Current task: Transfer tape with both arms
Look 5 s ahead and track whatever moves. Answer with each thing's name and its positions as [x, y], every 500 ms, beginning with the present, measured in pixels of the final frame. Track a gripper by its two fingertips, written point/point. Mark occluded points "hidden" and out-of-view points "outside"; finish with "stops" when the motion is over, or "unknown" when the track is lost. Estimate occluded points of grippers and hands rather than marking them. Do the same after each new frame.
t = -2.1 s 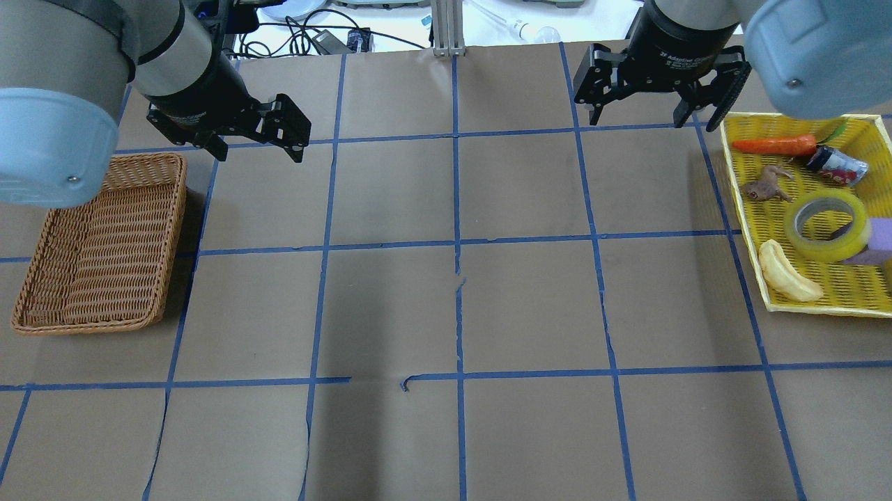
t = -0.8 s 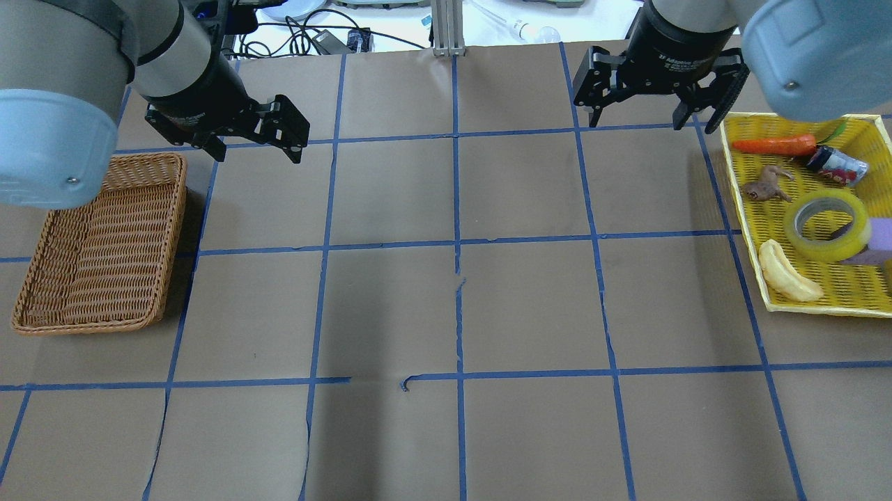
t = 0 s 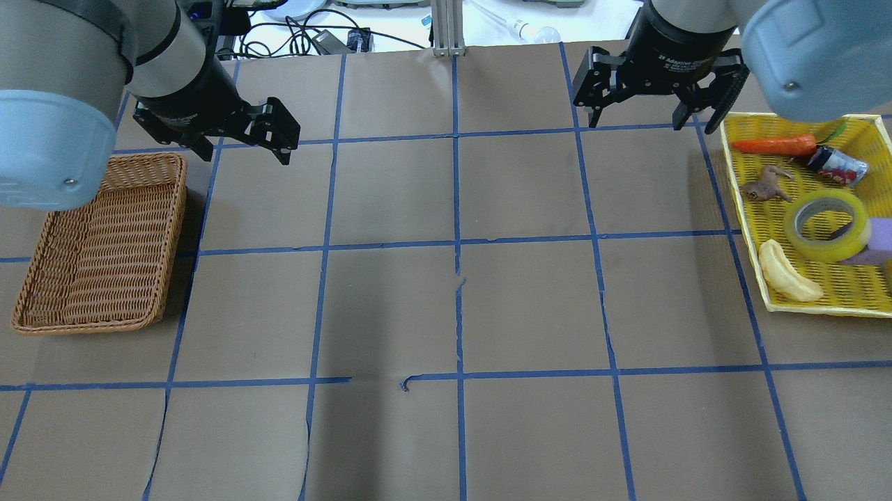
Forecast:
yellow tape roll: [828, 225] [828, 225] [828, 225] [828, 225] [828, 225] [828, 225] [828, 225] [828, 226] [836, 226] [842, 215] [755, 159]
robot's right gripper: [594, 121]/[671, 124] [595, 122]/[671, 125] [595, 123]/[671, 126] [599, 124]/[676, 126] [692, 136]/[767, 130] [761, 163]/[830, 150] [799, 211]/[860, 191] [830, 222]/[880, 206] [854, 217]/[879, 210] [870, 198]/[885, 194] [796, 135]/[810, 130]

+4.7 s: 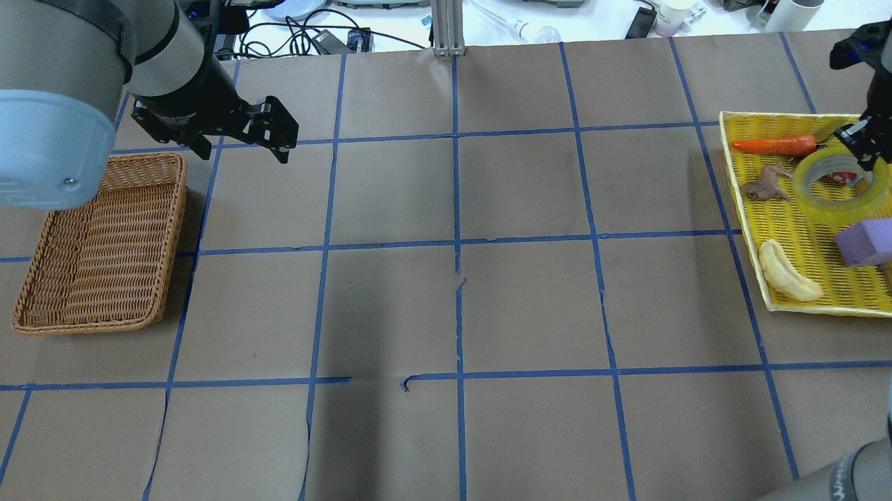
yellow tape roll: [840, 185] [682, 136] [551, 149] [467, 186] [456, 210] stops
robot's left gripper: [212, 153]/[283, 156] [211, 152]/[283, 154] [212, 151]/[283, 153] [209, 150]/[281, 153] [209, 150]/[280, 153] [208, 149]/[279, 152] [203, 127]/[273, 128] [269, 124]/[329, 116] [364, 155]/[417, 146] [406, 190]/[454, 181] [409, 208]/[452, 201]
robot's right gripper: [863, 168]/[878, 163] [713, 121]/[726, 119] [557, 128]/[568, 129] [484, 184]/[494, 185] [470, 201]/[489, 202] [484, 158]/[535, 162] [549, 106]/[613, 111] [565, 99]/[636, 102] [570, 101]/[644, 104] stops

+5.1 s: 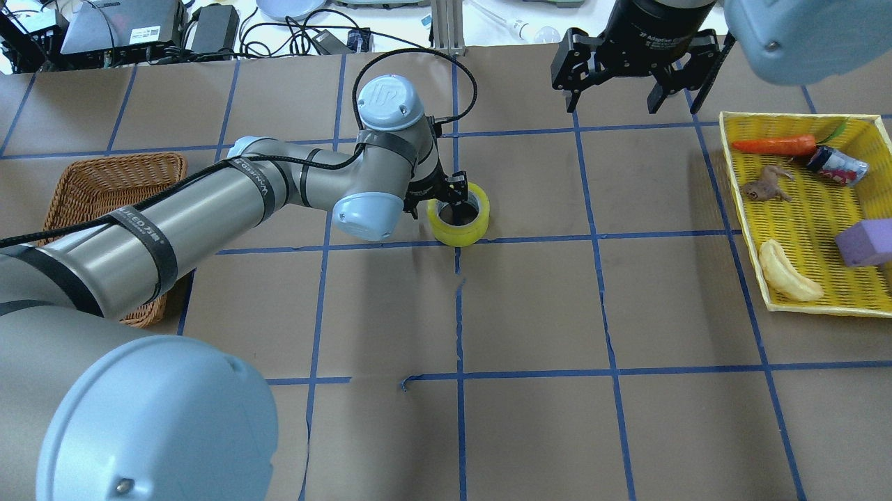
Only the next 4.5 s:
yellow tape roll: [457, 213] [426, 195] [322, 175] [170, 181] [103, 211] [113, 229] stops
robot's left gripper: [415, 213]/[452, 206] [416, 205]/[427, 203] [300, 174]/[311, 173] [127, 172]/[139, 173] [66, 207]/[77, 208] [79, 221]/[94, 222] [38, 176]/[90, 178] [143, 127]/[206, 119] [201, 123]/[271, 116] [228, 134]/[298, 131]

